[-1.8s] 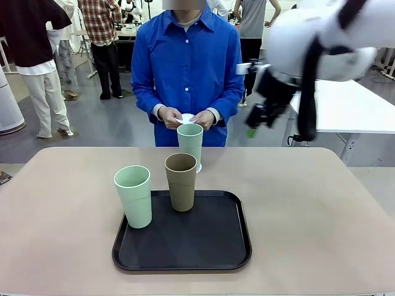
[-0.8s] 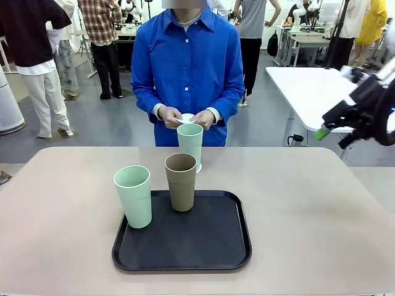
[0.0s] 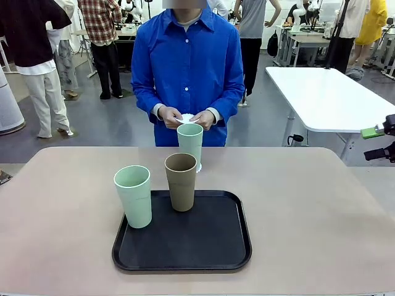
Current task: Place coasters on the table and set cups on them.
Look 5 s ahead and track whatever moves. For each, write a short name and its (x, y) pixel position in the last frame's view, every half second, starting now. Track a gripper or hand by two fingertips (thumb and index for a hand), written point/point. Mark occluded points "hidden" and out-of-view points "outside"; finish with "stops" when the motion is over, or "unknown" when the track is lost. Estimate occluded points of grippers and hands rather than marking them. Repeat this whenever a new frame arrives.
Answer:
white scalloped coaster: (187, 118) (187, 118) (185, 119) (172, 118) (158, 114) (140, 121) (91, 147) (68, 175) (68, 176) stops
white scalloped coaster: (187, 120) (187, 120) (187, 120) (187, 119) (187, 118) (187, 118) (189, 118) (189, 119) (182, 119) (175, 120) (172, 120)
hand on the left: (182, 118)/(181, 124) (182, 119)/(181, 124) (179, 119)/(179, 125) (165, 118)/(168, 123) (150, 113)/(155, 118) (134, 119)/(135, 123) (89, 143)/(81, 143) (76, 165)/(67, 161) (118, 144)/(113, 144) (159, 123)/(158, 127) (166, 119)/(165, 124)
hand on the right: (190, 120)/(194, 124) (190, 120)/(194, 124) (191, 120)/(194, 124) (192, 119)/(191, 123) (192, 117)/(186, 121) (192, 117)/(186, 121) (194, 117)/(188, 121) (194, 117)/(189, 122) (186, 118)/(183, 123) (179, 119)/(177, 124) (176, 120)/(173, 124)
robot's right gripper: (365, 157)/(361, 136) (330, 160)/(333, 139) (336, 161)/(335, 141) (336, 158)/(340, 135) (361, 152)/(373, 124) stops

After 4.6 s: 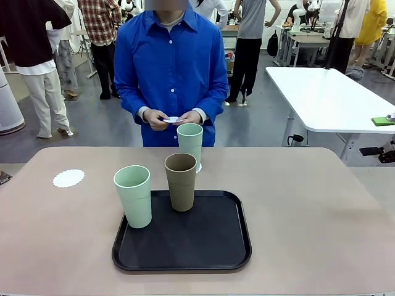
white scalloped coaster: (174, 120) (171, 120) (169, 120) (182, 120) (188, 120) stops
hand on the left: (168, 118)/(167, 124) (165, 119)/(165, 124) (162, 120)/(162, 125) (176, 121)/(175, 126) (183, 120)/(181, 124) stops
hand on the right: (178, 119)/(175, 124) (175, 120)/(172, 124) (172, 120)/(170, 125) (185, 121)/(186, 125) (193, 120)/(195, 124) stops
robot's left gripper: outside outside (41, 128)/(33, 135) (69, 169)/(61, 150) (70, 172)/(63, 151) (75, 182)/(79, 161) (70, 184)/(88, 160) (78, 190)/(96, 170) (78, 189)/(95, 170) (84, 197)/(100, 177) (100, 206)/(114, 184)

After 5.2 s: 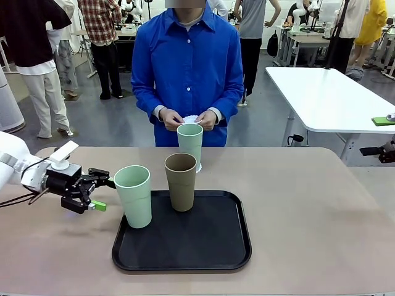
light green cup: (134, 196) (134, 196) (136, 198) (140, 245) (145, 255) (148, 254) (144, 255) (144, 255) (139, 255) (144, 254) (149, 251)
robot's left gripper: (106, 208)/(120, 187) (114, 211)/(128, 190) (119, 215)/(136, 193) (120, 218)/(139, 196) (120, 217)/(139, 195) (116, 225)/(137, 202) (119, 246)/(145, 218) (122, 258)/(153, 231) (121, 253)/(153, 230) (126, 251)/(157, 231) (134, 248)/(154, 236)

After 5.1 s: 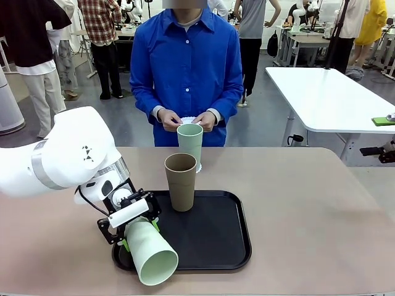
light green cup: (150, 250) (120, 190) (91, 130) (67, 94) (53, 96) (39, 97) (30, 96) (31, 109) (33, 112) (42, 128) (54, 140)
robot's left gripper: (139, 246)/(151, 239) (133, 247)/(157, 229) (118, 187)/(139, 161) (53, 126)/(64, 110) (47, 128)/(58, 116) (45, 125)/(56, 113) (35, 120)/(47, 112) (38, 132)/(48, 119) (40, 134)/(49, 122) (50, 149)/(58, 136) (59, 160)/(66, 148)

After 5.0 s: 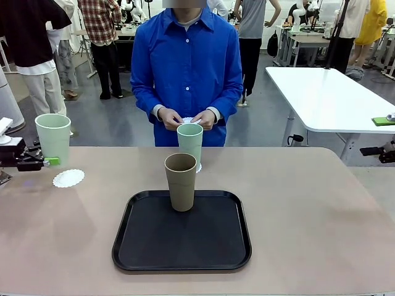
light green cup: (54, 140) (64, 152) (66, 155) stops
robot's left gripper: (59, 160)/(66, 148) (68, 171)/(74, 160) (66, 174)/(74, 164) (69, 174)/(77, 163) stops

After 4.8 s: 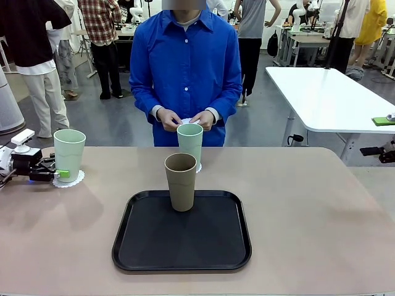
light green cup: (69, 155) (60, 157) (59, 157) (55, 158) stops
robot's left gripper: (68, 175)/(78, 162) (67, 174)/(77, 162) (63, 173)/(73, 160) (54, 174)/(65, 161) (50, 176)/(62, 164) (36, 174)/(46, 161) (13, 151)/(12, 135) (2, 159)/outside outside stops

